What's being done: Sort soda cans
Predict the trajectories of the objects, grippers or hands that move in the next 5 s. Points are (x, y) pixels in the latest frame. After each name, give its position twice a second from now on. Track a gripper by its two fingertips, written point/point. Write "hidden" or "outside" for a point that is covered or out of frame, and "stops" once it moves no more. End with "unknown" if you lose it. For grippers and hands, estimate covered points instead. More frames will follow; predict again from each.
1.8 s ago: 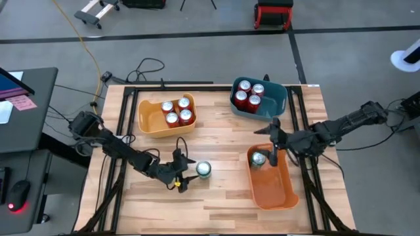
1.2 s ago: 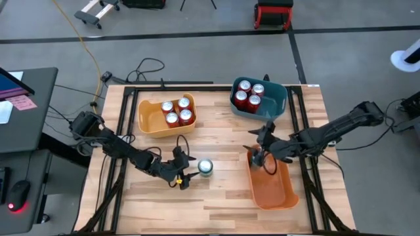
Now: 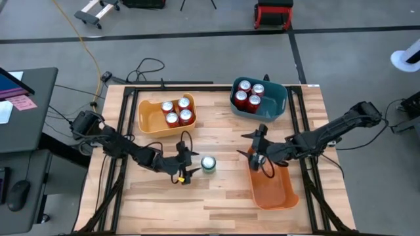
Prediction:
green soda can: (209, 165) (209, 165) (209, 165) (210, 165) (212, 165) (218, 167) (221, 166) (220, 166) (220, 168) (220, 167) (226, 167)
robot's left gripper: (200, 155)/(202, 168) (194, 158)/(196, 169) (197, 153)/(199, 171) (211, 155)/(214, 172) (218, 160)/(219, 172) (227, 163)/(227, 176) (228, 158)/(229, 172) (227, 160)/(228, 174) stops
robot's right gripper: (237, 151)/(242, 136) (237, 151)/(242, 137) (236, 151)/(240, 137) (237, 153)/(241, 138) (237, 153)/(241, 138) (235, 169)/(233, 152) (233, 175)/(229, 155) (222, 179)/(219, 159) (218, 175)/(215, 159) (219, 174)/(217, 160) (226, 176)/(223, 162)

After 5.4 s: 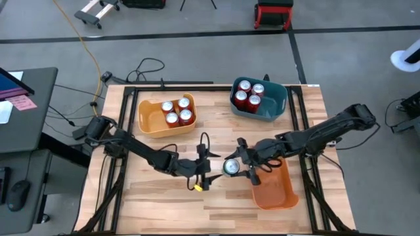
green soda can: (231, 168) (246, 165) (263, 159) (274, 155) (276, 154) (273, 155) (273, 157) stops
yellow plastic bin: (167, 116) (167, 116) (167, 116) (167, 116) (167, 116) (167, 116) (167, 116) (168, 114) (169, 111) (169, 109) (170, 107)
red soda can: (168, 109) (168, 109) (168, 109) (168, 109) (168, 109) (168, 109) (168, 109) (169, 107) (171, 105) (172, 103) (173, 101)
robot's left gripper: (221, 157)/(223, 174) (218, 158)/(220, 175) (211, 150)/(216, 165) (207, 146)/(213, 161) (202, 143)/(209, 157) (197, 138)/(206, 151) (184, 139)/(196, 149) (173, 137)/(185, 145) (163, 131)/(172, 134) (169, 123)/(178, 126) (170, 125)/(179, 128)
robot's right gripper: (231, 176)/(227, 162) (248, 174)/(244, 159) (265, 168)/(262, 152) (274, 160)/(275, 146) (273, 158)/(276, 146) (268, 159)/(272, 149) (265, 161)/(270, 147) (267, 161)/(271, 146) (267, 148)/(271, 133) (263, 127)/(271, 115) (250, 117)/(255, 106)

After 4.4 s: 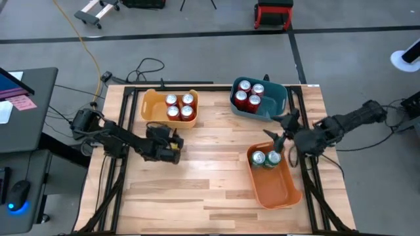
red soda can: (240, 100) (240, 100) (240, 100) (240, 100) (241, 103) (243, 106) stops
robot's left gripper: (169, 125)/(177, 128) (170, 123)/(178, 127) (172, 128)/(180, 133) (172, 129)/(179, 134) (172, 129)/(179, 134) (172, 129)/(179, 134) (172, 129)/(179, 135) (173, 132)/(180, 138) stops
robot's right gripper: (264, 130)/(271, 117) (254, 120)/(259, 109) (247, 115)/(252, 107) (245, 116)/(247, 111) (249, 117)/(249, 117) (254, 124)/(254, 124) (252, 116)/(253, 113) (265, 136)/(266, 132) (285, 163)/(285, 162) (296, 178)/(296, 178) (292, 186)/(292, 186)

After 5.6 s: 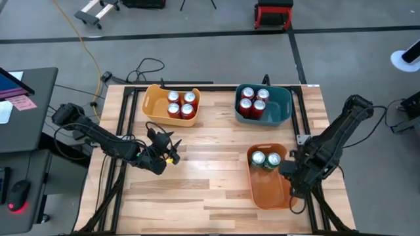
robot's left gripper: (175, 132)/(182, 139) (177, 129)/(183, 136) (177, 130)/(178, 131) (183, 137)/(183, 137) (185, 128)/(185, 128) (185, 125)/(185, 125) (176, 127)/(176, 127) (163, 127)/(163, 127) (165, 129)/(165, 129) (167, 132)/(167, 132) (167, 133)/(167, 133)
robot's right gripper: (286, 179)/(286, 179) (253, 162)/(253, 161) (231, 138)/(231, 138) (209, 136)/(209, 135) (213, 122)/(213, 122) (219, 112)/(219, 112) (237, 124)/(237, 124) (253, 119)/(253, 119) (254, 118)/(254, 118) (257, 120)/(257, 120) (260, 123)/(260, 123)

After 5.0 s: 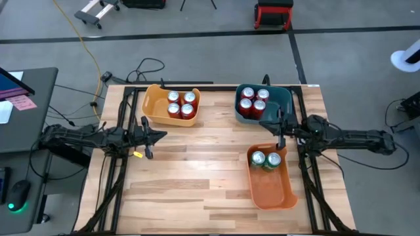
robot's right gripper: (260, 123)/(260, 123) (262, 129)/(262, 129) (263, 130)/(263, 130) (263, 129)/(263, 129) (262, 135)/(262, 135) (262, 135)/(262, 134) (260, 138)/(260, 136) (259, 140)/(259, 139) stops

